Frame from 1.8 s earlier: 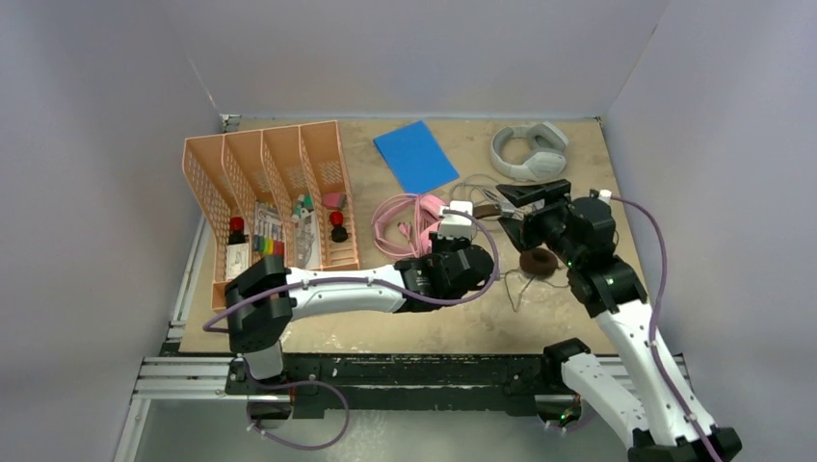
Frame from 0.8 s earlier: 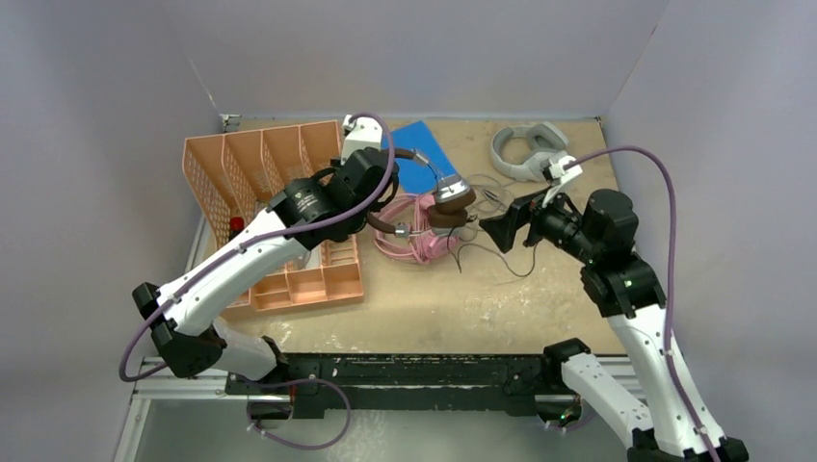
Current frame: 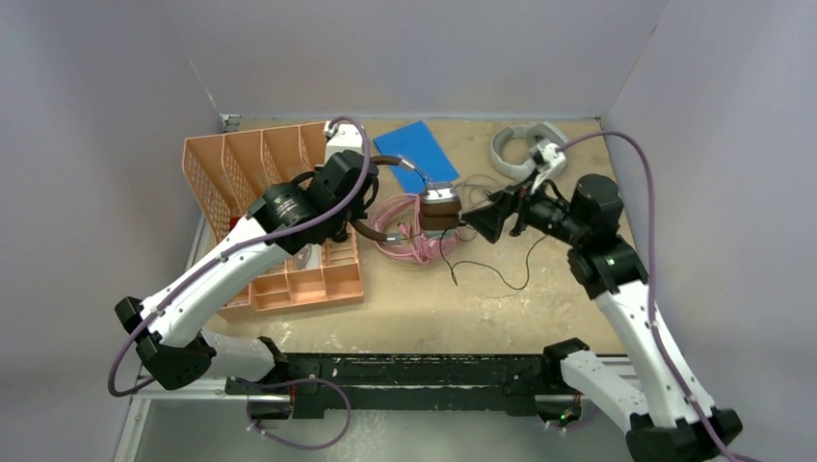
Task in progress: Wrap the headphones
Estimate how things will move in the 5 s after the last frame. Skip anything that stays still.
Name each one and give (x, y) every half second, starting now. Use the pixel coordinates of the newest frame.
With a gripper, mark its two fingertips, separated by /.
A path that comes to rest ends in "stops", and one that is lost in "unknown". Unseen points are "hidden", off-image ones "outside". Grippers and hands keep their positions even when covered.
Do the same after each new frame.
brown headphones: (406, 200) (395, 181) (386, 166) (385, 161) (418, 167) (437, 225) (421, 260) (408, 225) (417, 176) (433, 146) (433, 153)
robot's left gripper: (350, 197)/(353, 197) (336, 183)/(339, 182) (333, 176)/(336, 175) (331, 167)/(333, 166) (362, 163)/(365, 163) (412, 202)/(414, 204) (401, 237)/(403, 239) (346, 205)/(348, 205) (348, 181)/(351, 180) (379, 145)/(381, 144) (388, 147)/(390, 147)
robot's right gripper: (464, 213)/(488, 195) (455, 244)/(475, 224) (461, 240)/(483, 219) (456, 253)/(471, 239) (445, 240)/(445, 240) (458, 210)/(458, 210) (466, 185)/(466, 185) (462, 190)/(462, 190) (444, 205)/(444, 205) (432, 229)/(432, 229) (446, 211)/(447, 210)

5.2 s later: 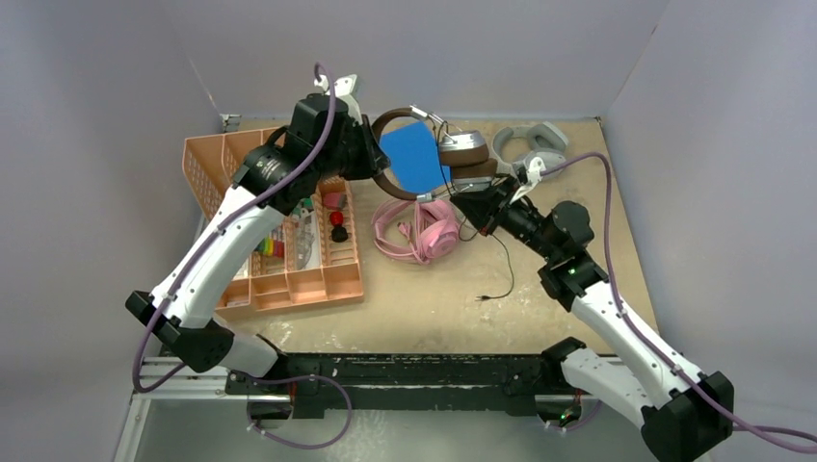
brown headphones: (433, 156) (437, 175) (437, 179) (424, 211) (411, 243) (413, 231) (428, 186) (439, 152) (433, 152) (420, 202) (412, 260)
robot's left gripper: (388, 163)/(390, 163) (392, 181)/(394, 181) (396, 185)/(398, 185) (392, 182)/(394, 182) (371, 222)/(373, 223) (353, 204)/(355, 205) (369, 174)/(371, 174) (388, 149)/(390, 149) (383, 139)/(385, 138) (377, 177)/(379, 178) (387, 211)/(389, 213)
robot's right gripper: (452, 195)/(453, 194) (441, 196)/(452, 189) (430, 196)/(449, 182) (467, 202)/(467, 202) (480, 174)/(480, 174) (457, 187)/(457, 187) (428, 219)/(428, 219) (427, 230)/(428, 230) (433, 243)/(433, 243) (453, 240)/(453, 240) (448, 238)/(448, 238)

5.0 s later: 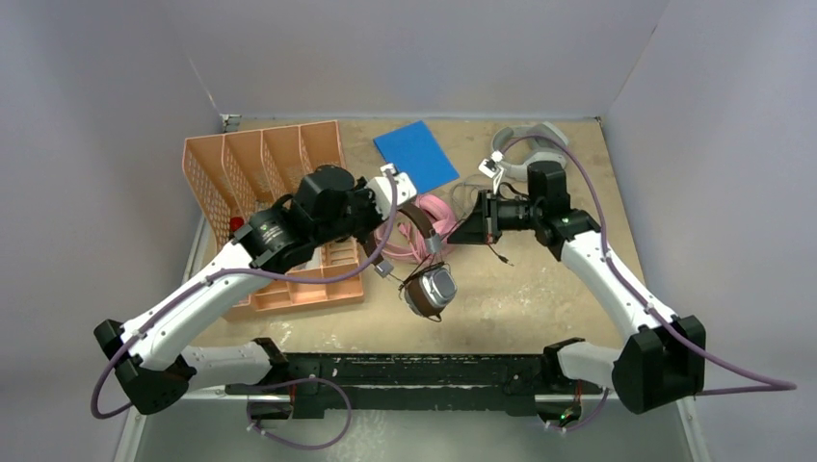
brown headphones: (412, 260) (401, 255) (435, 221) (449, 205) (454, 199) (454, 195) (449, 177) (444, 179) (444, 198) (444, 219) (438, 228)
robot's left gripper: (387, 210)/(388, 212) (365, 204)/(367, 206) (381, 190)/(384, 191) (399, 198)/(402, 198) (409, 207)/(411, 206) (405, 204)/(407, 203) (395, 192)/(397, 191) (393, 192)/(395, 191) (392, 209)/(394, 209) (394, 215)/(396, 215) (390, 220)/(392, 220)
robot's right gripper: (448, 238)/(448, 238) (450, 244)/(450, 244) (446, 225)/(446, 225) (443, 214)/(443, 214) (444, 202)/(445, 202) (448, 217)/(453, 218) (446, 226)/(466, 226) (459, 198)/(475, 195) (459, 183)/(486, 176) (446, 197)/(472, 185) (444, 215)/(461, 203)

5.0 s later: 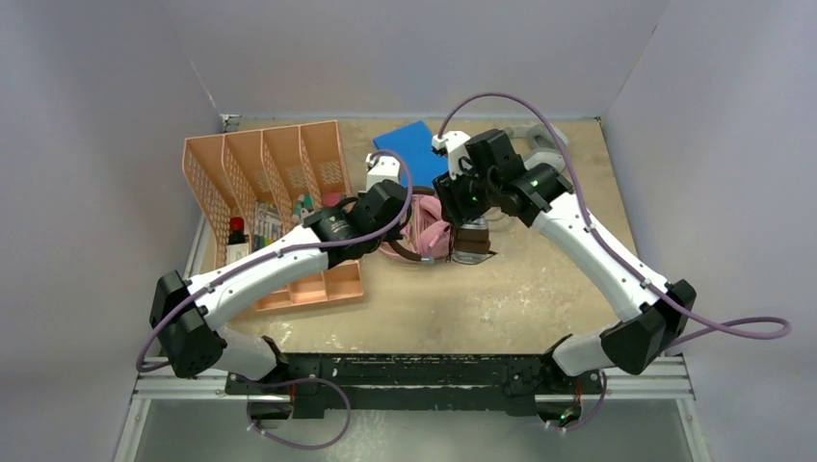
brown headphones: (438, 228) (434, 236) (426, 274) (430, 286) (429, 295) stops
light grey headphones: (530, 152) (530, 152) (530, 152) (530, 152) (530, 152) (530, 152) (530, 152) (530, 152) (530, 156) (563, 164) (558, 189)
robot's left gripper: (390, 221)/(392, 221) (387, 229)/(389, 230) (381, 269)/(383, 270) (390, 294)/(392, 294) (384, 299)/(390, 299) (373, 294)/(395, 296) (377, 272)/(403, 275) (373, 241)/(400, 248) (367, 239)/(393, 245) (424, 206)/(451, 209) (479, 210)/(505, 209)
robot's right gripper: (445, 215)/(460, 204) (435, 220)/(460, 201) (470, 191)/(510, 175) (474, 207)/(513, 197) (484, 190)/(520, 189) (491, 183)/(527, 185) (533, 156)/(565, 171) (527, 156)/(553, 175) (536, 172)/(544, 181) (577, 176)/(588, 189) (566, 215)/(576, 228)

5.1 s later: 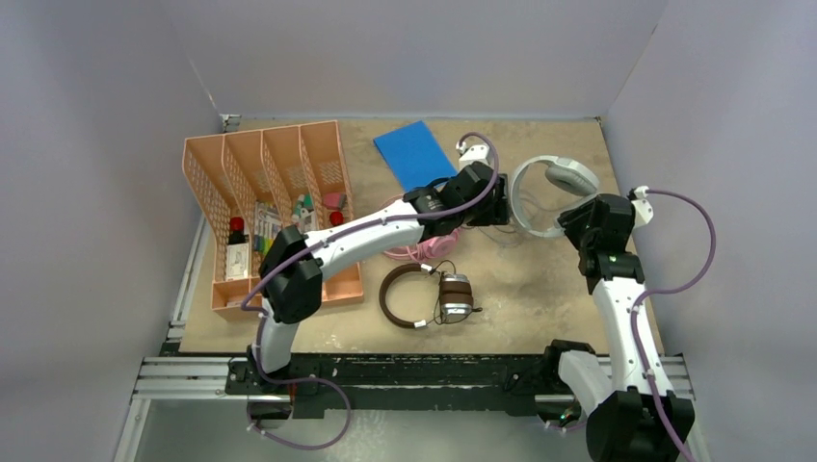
light grey headphones: (555, 195) (552, 194) (555, 190) (496, 139) (470, 106) (470, 88) (444, 77) (427, 83) (466, 94) (468, 83) (452, 64)
robot's left gripper: (483, 213)/(510, 213) (498, 199)/(522, 196) (505, 198)/(508, 198) (448, 156)/(451, 156) (419, 126)/(423, 125) (439, 121)/(442, 119) (419, 98)/(422, 97) (380, 103)/(383, 101) (455, 133)/(458, 131) (470, 115)/(472, 113) (440, 104)/(442, 101)
robot's right gripper: (565, 213)/(575, 227) (562, 211)/(572, 224) (557, 209)/(569, 221) (542, 161)/(581, 166) (537, 171)/(560, 177) (493, 168)/(514, 157) (568, 77)/(568, 77) (576, 73)/(577, 73) (480, 180)/(480, 180) (468, 188)/(482, 180) (471, 177)/(471, 177)

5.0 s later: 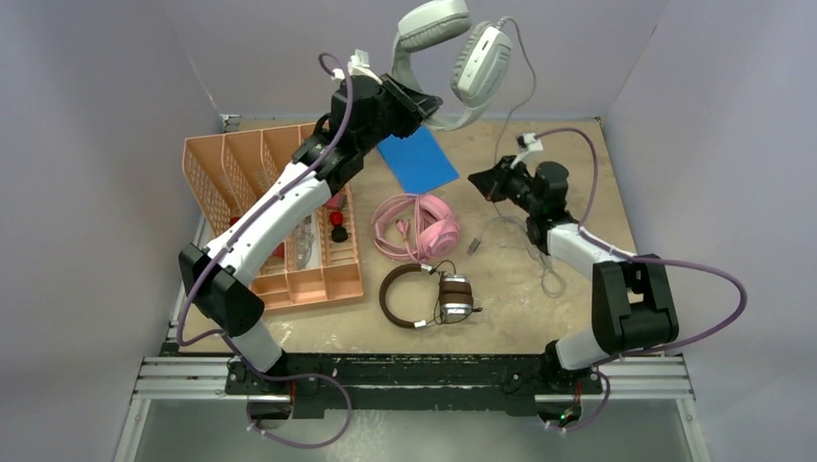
light grey headphones: (451, 63) (446, 48) (441, 40) (451, 45) (462, 51) (467, 72) (469, 88) (471, 113) (474, 155) (477, 196) (483, 222)
robot's left gripper: (437, 103)/(439, 100) (443, 90)/(444, 86) (420, 75)/(422, 72) (424, 97)/(427, 94) (457, 87)/(459, 85) (455, 114)/(457, 111) (451, 124)/(453, 122) (454, 126)/(457, 124) (453, 139)/(456, 138) (456, 167)/(459, 170) (456, 190)/(458, 193)
robot's right gripper: (469, 176)/(469, 176) (443, 214)/(443, 214) (458, 228)/(458, 228) (479, 216)/(479, 216) (501, 219)/(501, 219) (491, 213)/(521, 210) (492, 178)/(520, 178) (513, 180)/(517, 181) (585, 114)/(585, 114) (521, 165)/(521, 165) (513, 157)/(513, 157)

